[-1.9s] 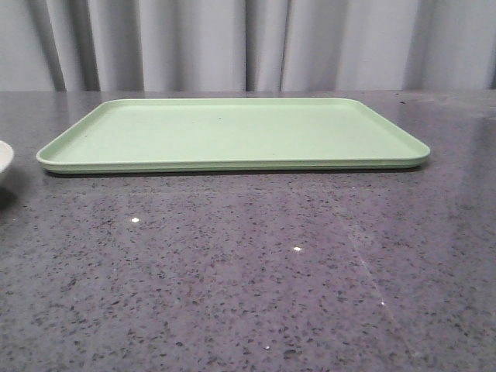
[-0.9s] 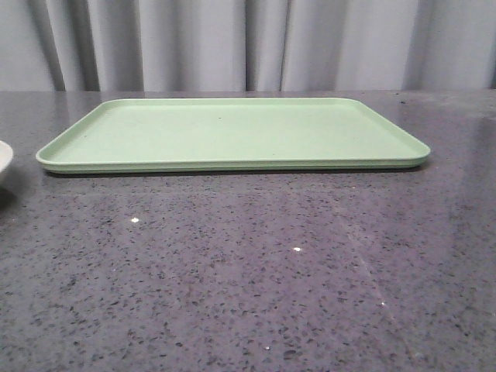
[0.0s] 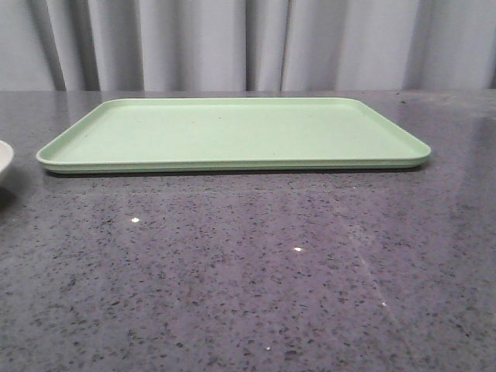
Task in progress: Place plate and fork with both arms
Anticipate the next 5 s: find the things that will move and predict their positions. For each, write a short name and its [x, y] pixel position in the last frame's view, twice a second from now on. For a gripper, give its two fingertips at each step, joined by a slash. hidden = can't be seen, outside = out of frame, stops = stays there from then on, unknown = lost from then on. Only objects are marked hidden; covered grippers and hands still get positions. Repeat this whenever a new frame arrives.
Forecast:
pale pink plate: [5, 160] [5, 160] [5, 160] [5, 160] [5, 160] [5, 160] [5, 160] [5, 160] [6, 161] [10, 168] [24, 130]
yellow plastic fork: hidden hidden hidden hidden hidden hidden hidden hidden hidden [4, 165] [13, 125]

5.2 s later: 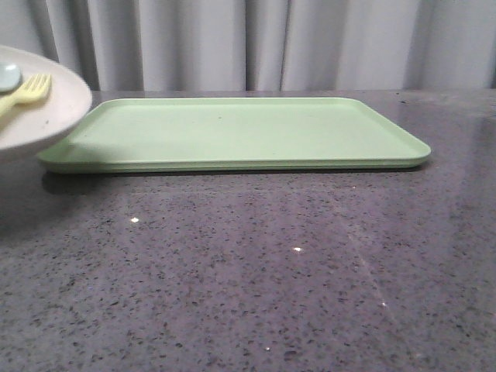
pale pink plate: [31, 102] [99, 73] [190, 95] [207, 121] [209, 126] stops
yellow plastic fork: [19, 98] [139, 76] [225, 95] [240, 123] [240, 124] [240, 124] [240, 124] [240, 124] [240, 124] [240, 124] [246, 123]
light blue spoon: [7, 77] [107, 73] [198, 94] [217, 120] stops
robot's left gripper: outside outside [108, 90]/[110, 89] [108, 107]/[128, 95] [86, 61]/[111, 47] outside outside outside stops
robot's right gripper: outside outside outside outside outside outside outside [266, 5]/[312, 14] [221, 71]/[266, 75] [224, 104]/[267, 105] [228, 123]/[261, 123]

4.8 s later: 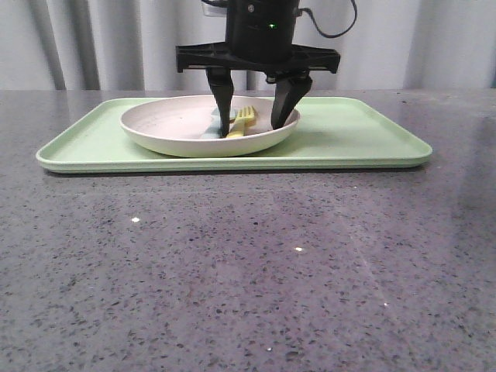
yellow plastic fork: [240, 124] [253, 116] [264, 87] [307, 57] [342, 69] [328, 109] [319, 133] stops
robot's right gripper: [224, 123]/[267, 124] [241, 122]/[248, 122] [247, 66]/[254, 66] [291, 16]/[298, 17] [331, 72]/[338, 72] [322, 99]/[333, 98] [313, 100]/[342, 100] [358, 50]/[391, 51] [431, 15]/[468, 20] outside outside

